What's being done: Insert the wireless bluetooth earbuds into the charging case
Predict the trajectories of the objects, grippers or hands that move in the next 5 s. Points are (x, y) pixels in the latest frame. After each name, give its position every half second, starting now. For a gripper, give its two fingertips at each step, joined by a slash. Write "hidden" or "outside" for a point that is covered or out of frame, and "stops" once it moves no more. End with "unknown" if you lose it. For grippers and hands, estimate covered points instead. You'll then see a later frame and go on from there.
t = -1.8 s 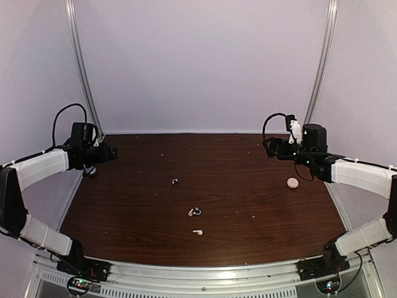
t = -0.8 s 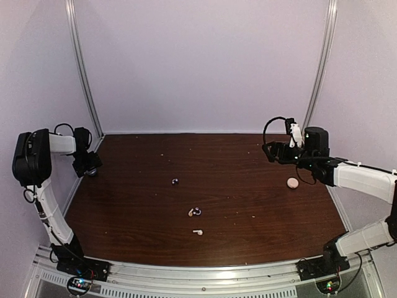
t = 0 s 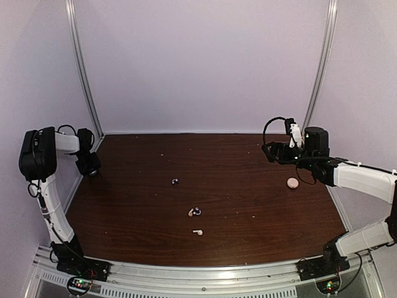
lavender charging case: (92, 171) (132, 157) (167, 144) (198, 131) (199, 129) (203, 128) (205, 129) (208, 131) (210, 133) hidden (286, 195)
left gripper: (89, 174)/(98, 169) (132, 162)/(137, 155) (168, 147)/(172, 139) (199, 134)/(203, 125) (199, 131)/(204, 122) (202, 131)/(208, 122) (203, 132)/(210, 122) (204, 137)/(210, 124) (205, 144)/(210, 126) (195, 151)/(204, 133) (187, 154)/(196, 142)
right gripper: (270, 161)/(263, 147) (264, 163)/(256, 148) (236, 161)/(228, 146) (205, 159)/(198, 143) (203, 158)/(197, 141) (204, 154)/(200, 135) (204, 151)/(202, 132) (206, 147)/(206, 131) (209, 145)/(209, 131) (218, 156)/(214, 140) (240, 169)/(236, 153)

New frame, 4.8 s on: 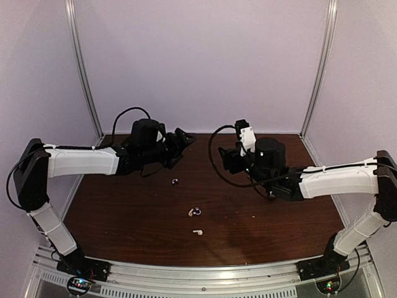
lavender charging case: (271, 193) (310, 199) (312, 199) (312, 199) (312, 200) (302, 196) (289, 191) (266, 180) (243, 194) (230, 206) (228, 210)
left gripper: (182, 156)/(196, 139) (196, 150)/(197, 146) (198, 149)/(198, 146) (197, 150)/(198, 148) (196, 151)/(196, 149) (195, 152)/(195, 150) (193, 154)/(193, 151) (208, 185)/(199, 169) (216, 215)/(217, 194) (226, 216)/(225, 199) (229, 217)/(228, 203)
right gripper: (224, 165)/(219, 148) (266, 176)/(264, 161) (303, 184)/(300, 177) (316, 204)/(308, 188) (314, 206)/(305, 195) (301, 200)/(296, 191) (285, 192)/(286, 185) (261, 181)/(265, 174) (238, 196)/(243, 188) (226, 208)/(230, 200) (225, 211)/(229, 202)

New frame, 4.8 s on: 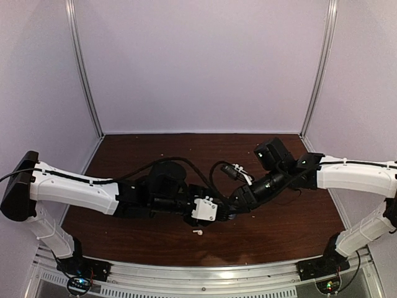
lavender charging case: (228, 210) (229, 209) (220, 173) (213, 150) (212, 143) (213, 142) (214, 146) (215, 156) (215, 165) (210, 158) (208, 132)
left gripper: (228, 217)/(228, 202) (229, 216)/(228, 204) (219, 183)/(217, 169) (213, 161)/(211, 148) (214, 155)/(210, 143) (215, 154)/(211, 142) (210, 158)/(211, 138) (212, 165)/(212, 148) (213, 171)/(212, 158) (209, 165)/(208, 153) (208, 138)/(204, 127)
right gripper: (225, 212)/(229, 203) (225, 210)/(229, 200) (240, 169)/(243, 153) (236, 149)/(237, 133) (223, 147)/(224, 132) (215, 148)/(221, 134) (215, 151)/(222, 138) (216, 161)/(222, 149) (215, 170)/(221, 158) (217, 166)/(222, 149) (221, 155)/(227, 135)

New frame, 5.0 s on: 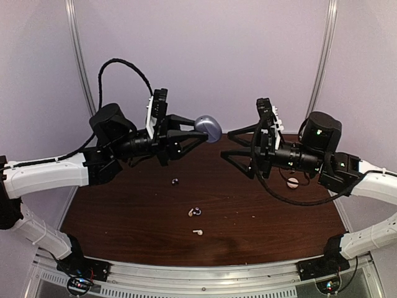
lavender charging case: (208, 129) (208, 124) (214, 128) (217, 132) (217, 144) (216, 160) (215, 172) (215, 169) (214, 145) (217, 143) (219, 144)
left gripper: (208, 136)/(204, 125) (209, 131)/(205, 120) (214, 136)/(209, 125) (217, 140)/(212, 129) (216, 152)/(212, 140) (213, 166)/(212, 154) (212, 176)/(212, 165) (212, 173)/(211, 162) (209, 148)/(207, 137) (212, 146)/(209, 135) (215, 148)/(211, 136)
right gripper: (221, 154)/(228, 134) (221, 144)/(225, 127) (217, 145)/(226, 130) (217, 147)/(227, 134) (217, 158)/(226, 145) (218, 172)/(225, 159) (217, 183)/(224, 169) (216, 181)/(224, 165) (221, 166)/(227, 146) (217, 159)/(226, 140) (215, 154)/(226, 140)

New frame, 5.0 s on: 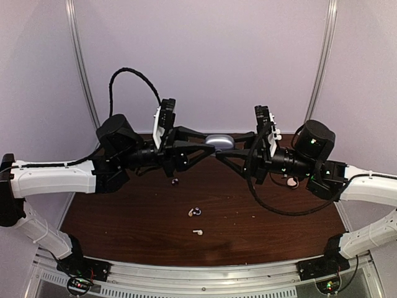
lavender charging case: (220, 144) (220, 144) (220, 143) (221, 143) (220, 143) (219, 145) (218, 153) (221, 156) (223, 159) (226, 162) (229, 166)
left gripper: (215, 148)/(212, 137) (215, 147)/(212, 136) (216, 147)/(212, 136) (216, 148)/(212, 137) (216, 147)/(212, 136) (217, 153)/(212, 137) (218, 160)/(215, 143) (219, 154)/(217, 140) (210, 147)/(206, 134) (191, 139)/(183, 130) (171, 147)/(170, 144)
right gripper: (215, 154)/(226, 140) (215, 155)/(226, 140) (215, 154)/(226, 140) (215, 154)/(226, 140) (215, 154)/(226, 140) (214, 156)/(225, 142) (212, 163)/(225, 151) (216, 166)/(229, 153) (220, 171)/(232, 157) (224, 175)/(235, 161) (227, 180)/(238, 165)

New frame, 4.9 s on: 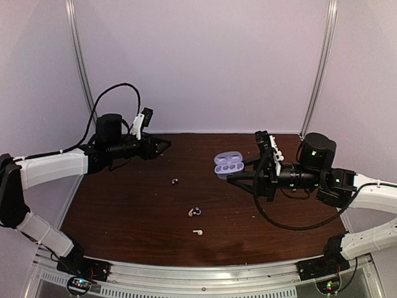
lavender charging case: (229, 165) (230, 172) (230, 176) (230, 176) (230, 176) (230, 175) (230, 175) (229, 175) (229, 177) (228, 180) (229, 183)
dark purple earbud: (175, 181) (175, 181) (175, 181) (176, 182) (177, 183) (179, 186) (179, 190) (180, 186) (183, 181) (186, 191) (191, 203)
left gripper: (171, 145)/(170, 142) (171, 164)/(172, 161) (172, 175)/(173, 172) (174, 180)/(176, 177) (176, 185)/(179, 181) (178, 188)/(181, 184) (178, 191)/(181, 188) (178, 183)/(180, 180) (179, 173)/(179, 171) (182, 188)/(182, 185) (189, 203)/(188, 197)
right gripper: (226, 179)/(238, 165) (228, 186)/(239, 171) (230, 190)/(239, 174) (230, 190)/(239, 174) (229, 190)/(239, 173) (229, 189)/(239, 173) (229, 188)/(239, 173) (228, 188)/(239, 173) (228, 189)/(238, 175) (227, 192)/(237, 179) (228, 195)/(237, 183)

